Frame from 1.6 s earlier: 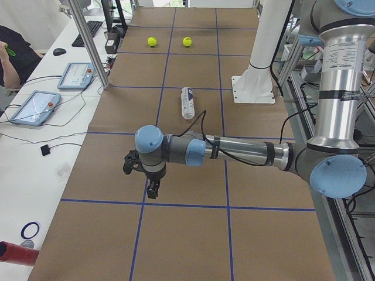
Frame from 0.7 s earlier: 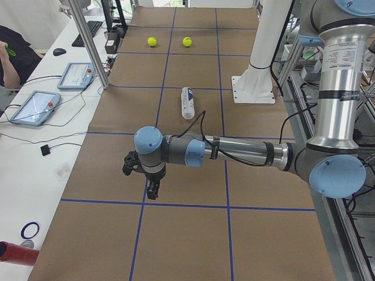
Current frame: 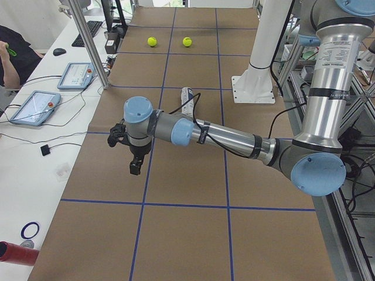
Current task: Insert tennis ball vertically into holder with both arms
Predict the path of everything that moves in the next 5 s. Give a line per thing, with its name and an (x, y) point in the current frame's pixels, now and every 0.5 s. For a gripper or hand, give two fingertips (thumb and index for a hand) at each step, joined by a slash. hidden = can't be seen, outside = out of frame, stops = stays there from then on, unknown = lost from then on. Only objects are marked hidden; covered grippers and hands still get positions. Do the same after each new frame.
robot's left gripper: (138, 172)/(146, 154) (128, 131)/(140, 118) (134, 92)/(149, 84) (156, 78)/(170, 72) (167, 76)/(181, 74) (174, 81)/(187, 79) (177, 85)/(191, 84) (178, 88)/(191, 88) (180, 91)/(193, 90) stops

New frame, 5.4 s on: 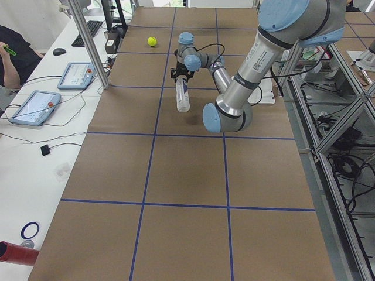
clear tennis ball can: (182, 95) (177, 84) (172, 73) (168, 65) (171, 69) (173, 73) (173, 75) (173, 77) stops
human hand: (8, 46)/(6, 49) (8, 45)/(7, 49) (8, 45)/(7, 49) (8, 45)/(7, 49) (7, 45)/(6, 48) (7, 45)/(6, 48) (6, 46)/(5, 49) (5, 47)/(3, 51) (4, 49)/(3, 52) (3, 50)/(2, 54) (2, 51)/(1, 55)
robot's left gripper: (176, 82)/(187, 82) (168, 56)/(178, 55) (160, 42)/(170, 38) (158, 51)/(168, 46) (160, 60)/(169, 54) (166, 63)/(175, 58) (166, 65)/(175, 60) (166, 66)/(175, 61) (165, 67)/(176, 61) (166, 65)/(177, 59) (166, 48)/(179, 41)

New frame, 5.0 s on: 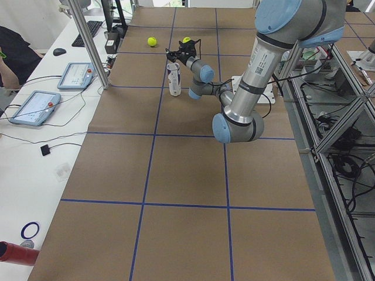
yellow tennis ball: (187, 42) (187, 42) (187, 42) (187, 42) (187, 42) (187, 42) (187, 42) (187, 42) (185, 41) (183, 39) (180, 38)
robot's left gripper: (167, 49)/(179, 43) (166, 49)/(179, 42) (177, 74)/(188, 64) (185, 90)/(196, 80) (185, 94)/(195, 84) (185, 94)/(195, 85) (185, 94)/(195, 85) (185, 94)/(195, 84) (185, 93)/(195, 83) (184, 93)/(194, 84) (181, 95)/(190, 86)
robot's right gripper: (184, 6)/(183, 2) (183, 6)/(183, 2) (181, 5)/(180, 1) (182, 8)/(181, 4) (180, 20)/(180, 16) (183, 35)/(182, 30) (185, 41)/(184, 36) (187, 43)/(186, 38) (188, 45)/(187, 40) (185, 45)/(184, 41) (180, 41)/(179, 37)

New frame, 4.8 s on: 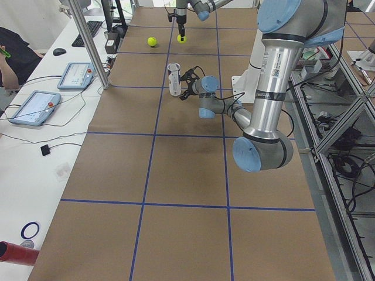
yellow tennis ball: (182, 39) (177, 36) (173, 33) stops
robot's left gripper: (181, 95)/(191, 86) (181, 93)/(191, 84) (180, 93)/(189, 85) (179, 91)/(188, 83) (180, 91)/(189, 83) (179, 88)/(188, 81) (177, 88)/(186, 80) (175, 87)/(184, 80) (172, 86)/(181, 79) stops
robot's right gripper: (182, 42)/(181, 38) (177, 38)/(176, 35) (173, 35)/(172, 32) stops

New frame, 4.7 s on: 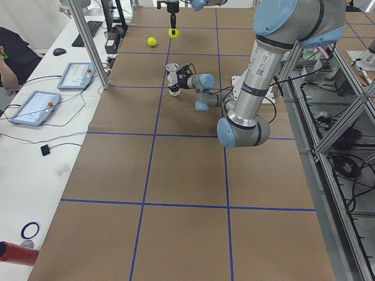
yellow tennis ball: (174, 33) (174, 34) (174, 36) (173, 38) (172, 40) (171, 42) (171, 48) (172, 53) (172, 56) (172, 59) (172, 60)
robot's right gripper: (173, 35)/(173, 33) (172, 35)/(172, 32) (172, 37)/(172, 35) (172, 41)/(173, 39) (171, 42)/(172, 40) (169, 43)/(170, 41) (169, 51)/(170, 49) (170, 56)/(170, 53) stops

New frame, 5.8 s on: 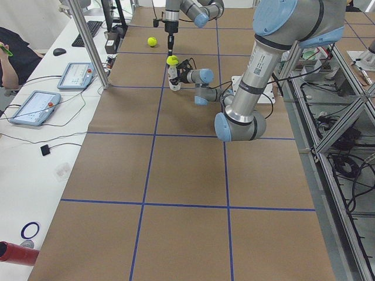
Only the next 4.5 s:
yellow tennis ball: (172, 60) (173, 65) (173, 71) stops
robot's right gripper: (169, 56)/(169, 56) (171, 60)/(171, 60) (171, 61)/(171, 61) (168, 57)/(168, 57) (161, 48)/(161, 48) (155, 35)/(155, 34) (155, 35)/(154, 30) (154, 39)/(153, 33) (153, 41)/(152, 35) (153, 43)/(151, 37)

